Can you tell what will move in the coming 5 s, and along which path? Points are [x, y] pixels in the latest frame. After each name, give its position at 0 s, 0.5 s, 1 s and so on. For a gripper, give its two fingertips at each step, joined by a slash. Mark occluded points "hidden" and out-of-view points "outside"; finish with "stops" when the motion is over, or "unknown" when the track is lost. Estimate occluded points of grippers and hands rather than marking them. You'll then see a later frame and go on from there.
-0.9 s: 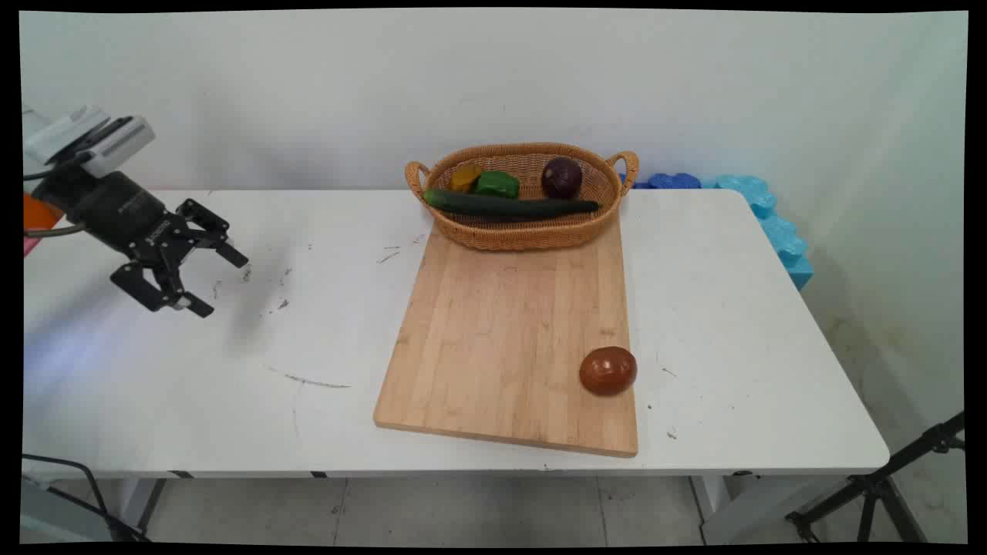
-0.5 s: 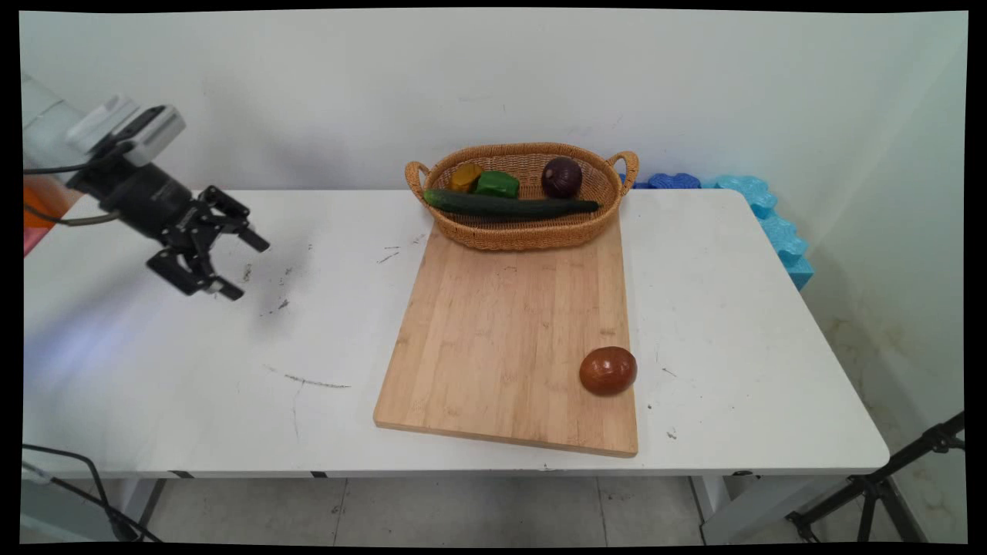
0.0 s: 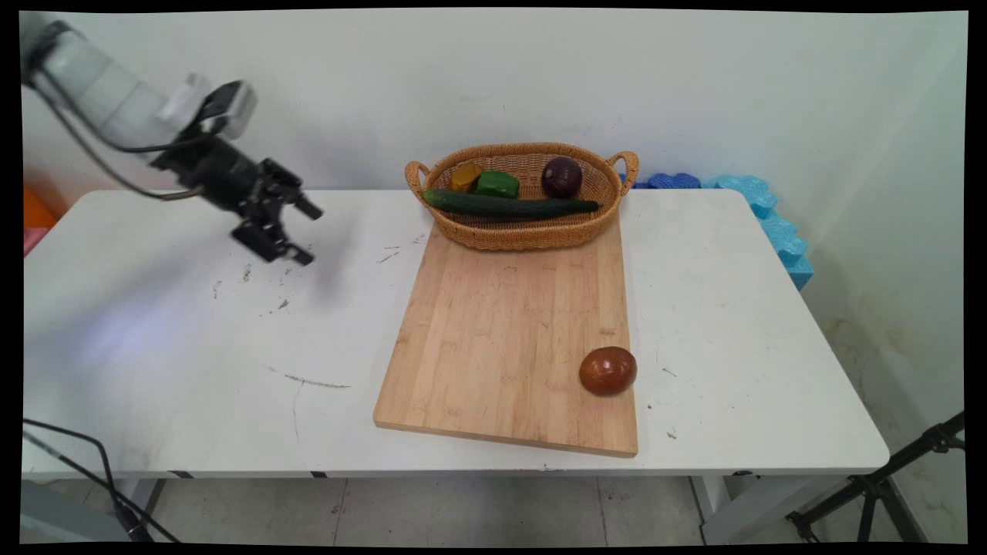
dark green cucumber: [510, 207] [510, 207] [510, 207] [510, 207] [510, 206] [510, 205] [505, 197] [494, 177] [479, 177] [468, 221] [471, 278]
black robot gripper: [319, 216]/[310, 259] [371, 188]/[372, 229] [419, 171]/[422, 208] [449, 173]/[453, 206] [463, 182]/[469, 213] [472, 189]/[477, 217] [470, 184]/[474, 210] [456, 168]/[457, 193] [440, 168]/[440, 194] [426, 212]/[426, 238] [428, 269]/[429, 295]

